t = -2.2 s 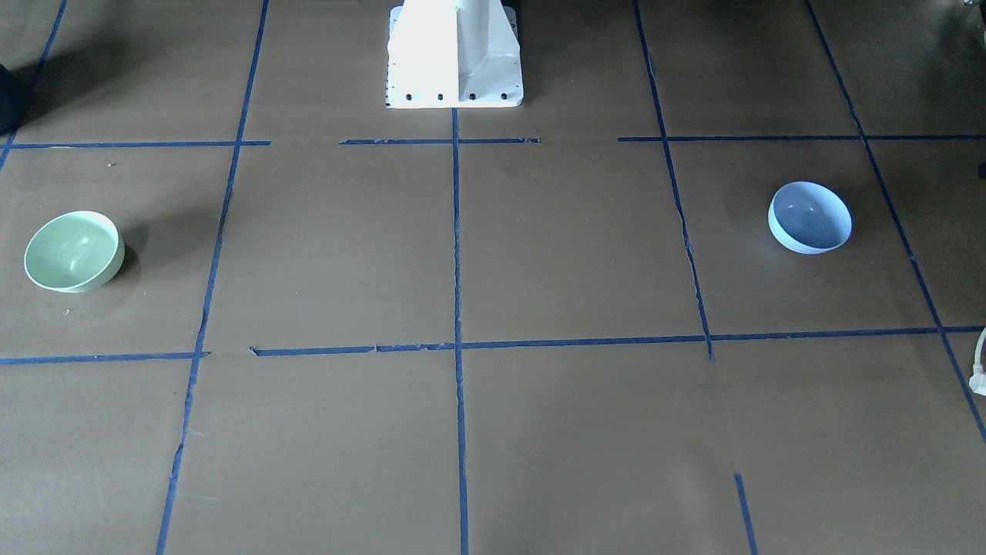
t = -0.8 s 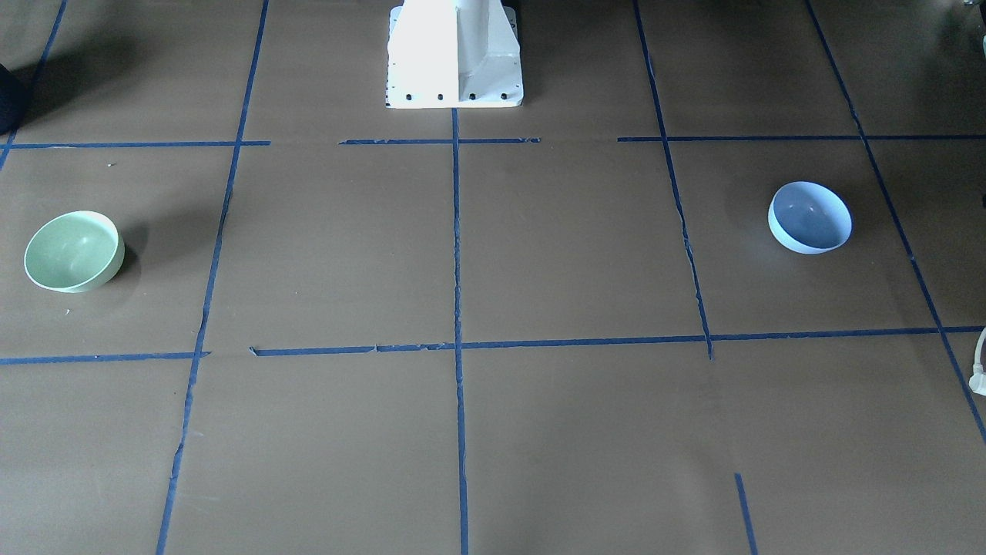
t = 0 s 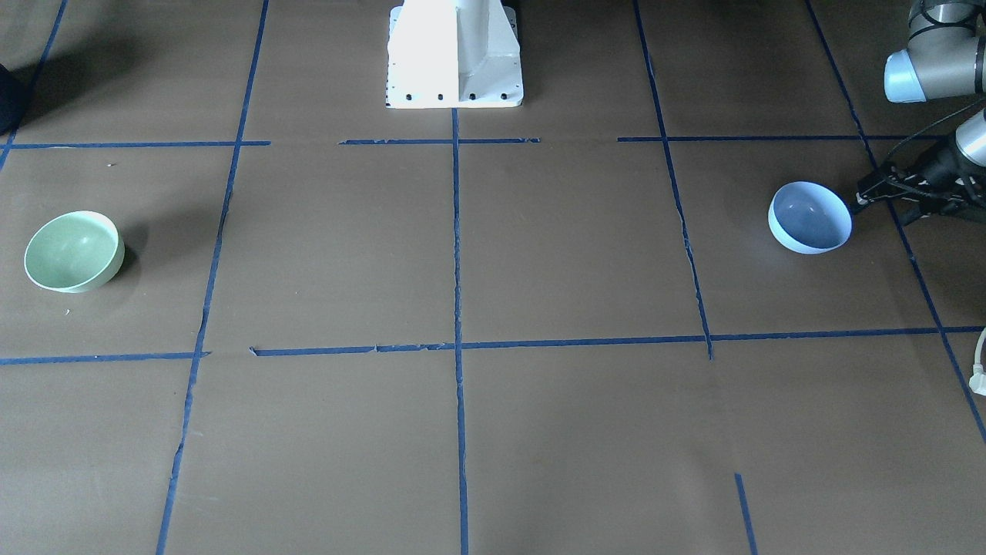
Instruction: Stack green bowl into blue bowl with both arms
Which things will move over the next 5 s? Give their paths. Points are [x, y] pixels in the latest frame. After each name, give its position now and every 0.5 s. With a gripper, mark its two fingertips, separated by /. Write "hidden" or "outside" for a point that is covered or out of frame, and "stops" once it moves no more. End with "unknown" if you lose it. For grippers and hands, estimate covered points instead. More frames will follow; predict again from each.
blue bowl: [809, 217] [789, 225] [770, 233] [728, 238] [607, 236] [487, 233] [454, 232] stops
robot's left gripper: [898, 224]/[851, 213] [862, 232]/[819, 226] [828, 235]/[822, 234] [750, 258]/[748, 258] [550, 246]/[547, 246] [489, 240]/[486, 240] [515, 238]/[488, 236] [731, 241]/[667, 226] outside/[968, 220] outside outside
robot's right gripper: outside outside outside outside outside outside outside outside outside outside [46, 242]/[1, 246]

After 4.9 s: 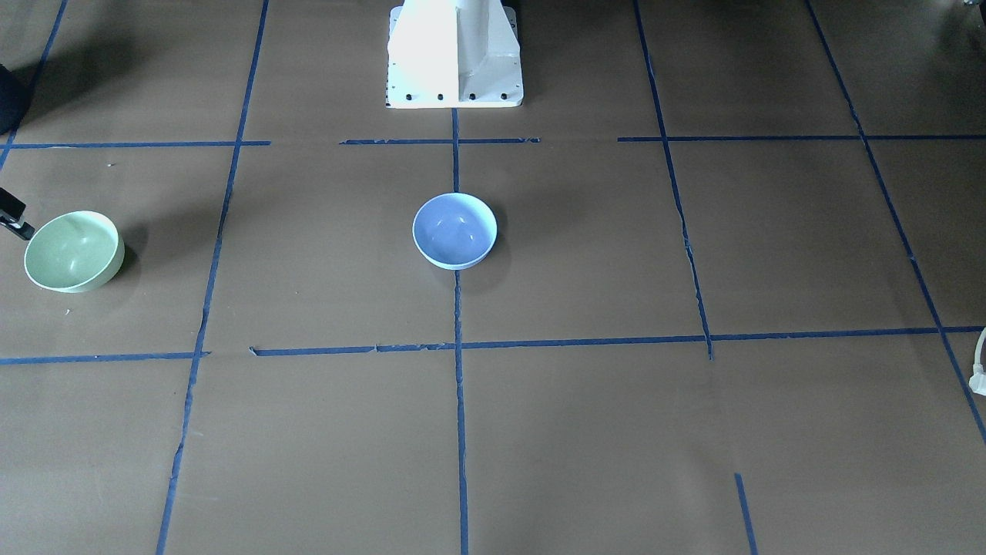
green bowl: [74, 251] [74, 251] [110, 248] [217, 239] [325, 231] [391, 226] [424, 226] [454, 225] stops
robot's right gripper: [31, 235]/outside [54, 249]/[22, 251] [48, 255]/[42, 255] [89, 262]/[87, 262] [245, 236]/[243, 235] [401, 214]/[398, 214] [423, 215]/[421, 215] [427, 214]/[419, 212] [392, 250]/[340, 240] [179, 295]/[110, 299] outside

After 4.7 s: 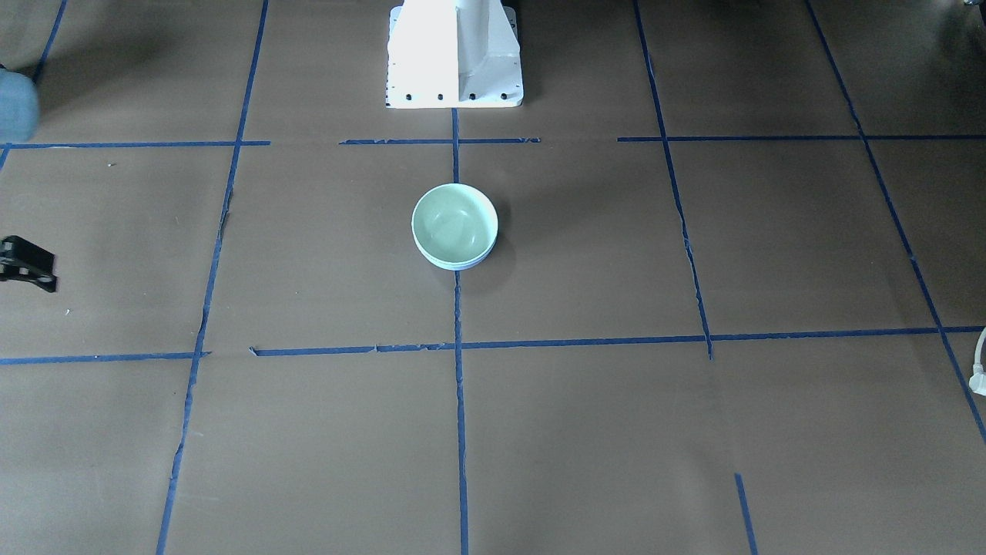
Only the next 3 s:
robot's right gripper: [56, 286]/outside outside outside outside stops

